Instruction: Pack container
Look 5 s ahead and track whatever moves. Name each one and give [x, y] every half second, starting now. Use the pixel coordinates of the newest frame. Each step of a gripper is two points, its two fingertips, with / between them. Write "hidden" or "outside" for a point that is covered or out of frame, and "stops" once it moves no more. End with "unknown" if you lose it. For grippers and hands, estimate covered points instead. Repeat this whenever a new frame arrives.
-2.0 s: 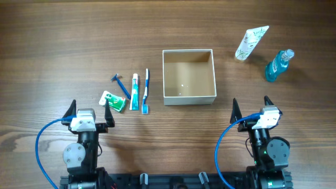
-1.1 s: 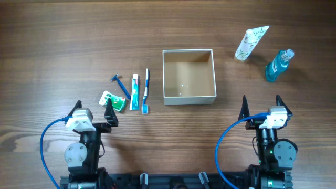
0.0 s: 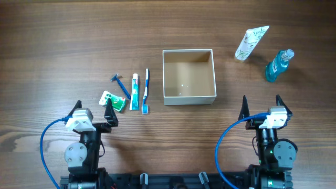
robot's right gripper: [246, 96]/[276, 96] [246, 96]/[276, 96] [246, 96]/[276, 96] [246, 96]/[276, 96] [246, 95]/[272, 97] [252, 92]/[273, 94] [246, 93]/[268, 93] [255, 58]/[284, 56] [256, 13]/[285, 14] [252, 10]/[278, 14] outside/[272, 10]

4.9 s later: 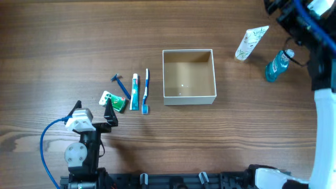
white tube with leaf print: [251, 43] [251, 43] [251, 43] [251, 43] [251, 43] [251, 43] [251, 43] [251, 43] [251, 43] [250, 45] [249, 31]
robot's right gripper: outside/[278, 7] outside/[267, 10] outside/[286, 13] [285, 7]/[285, 40] [275, 4]/[270, 36] [266, 13]/[260, 44] [261, 19]/[257, 49] [257, 23]/[255, 51] [252, 30]/[252, 53] [252, 41]/[252, 46] [250, 43]/[250, 45]

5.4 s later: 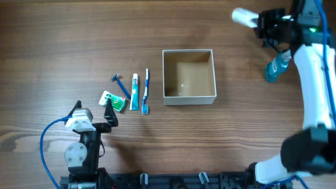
white tube with leaf print: [248, 19] [232, 23] [212, 53] [210, 68] [207, 67] [204, 67] [198, 66] [190, 66] [187, 67] [186, 67] [184, 65]
robot's right gripper: [253, 21]/[253, 23] [241, 30]/[242, 32] [210, 57]/[212, 58] [217, 69]/[219, 70] [211, 67]/[212, 68] [208, 66]/[210, 66] [203, 65]/[205, 65] [195, 67]/[197, 67] [191, 67]/[193, 68] [191, 67]/[193, 68] [188, 66]/[190, 66]

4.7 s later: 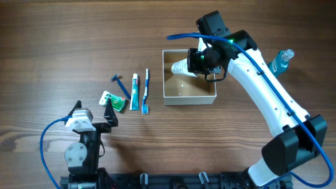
white tube with leaf print: [186, 67] [183, 64] [183, 63] [182, 62] [183, 63] [183, 65] [182, 66] [179, 67] [178, 67] [176, 67] [175, 66]
robot's right gripper: [191, 67]/[192, 68] [188, 65]/[190, 65] [187, 63]/[189, 63] [187, 63]/[189, 63] [186, 61]/[189, 61] [187, 65]/[189, 66] [186, 65]/[190, 65] [185, 63]/[188, 64] [182, 61]/[186, 62] [180, 61]/[184, 62] [176, 62]/[184, 63]

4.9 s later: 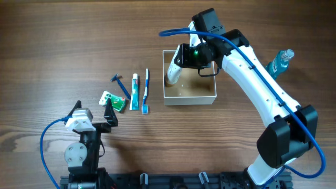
robot's right gripper: [176, 61]/[184, 62] [173, 59]/[182, 60] [170, 48]/[180, 49] [180, 20]/[204, 26] [249, 26]/[277, 41] [283, 35]/[312, 52] [288, 51]/[319, 64] [279, 51]/[311, 57] [273, 54]/[302, 58] [278, 54]/[306, 58] [273, 54]/[300, 59]

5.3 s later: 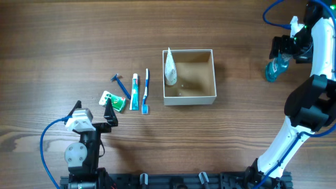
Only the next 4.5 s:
teal mouthwash bottle: [278, 66] [279, 66] [280, 58] [280, 51] [265, 43] [231, 38] [211, 43] [203, 51] [204, 57] [207, 58]
robot's right gripper: [271, 57]/[296, 62] [278, 59]/[288, 61] [279, 61]/[287, 62] [273, 57]/[281, 59] [270, 33]/[280, 34] [224, 33]/[234, 32] [213, 39]/[222, 36] [199, 48]/[207, 45] [202, 51]/[210, 49] [206, 51]/[215, 51]

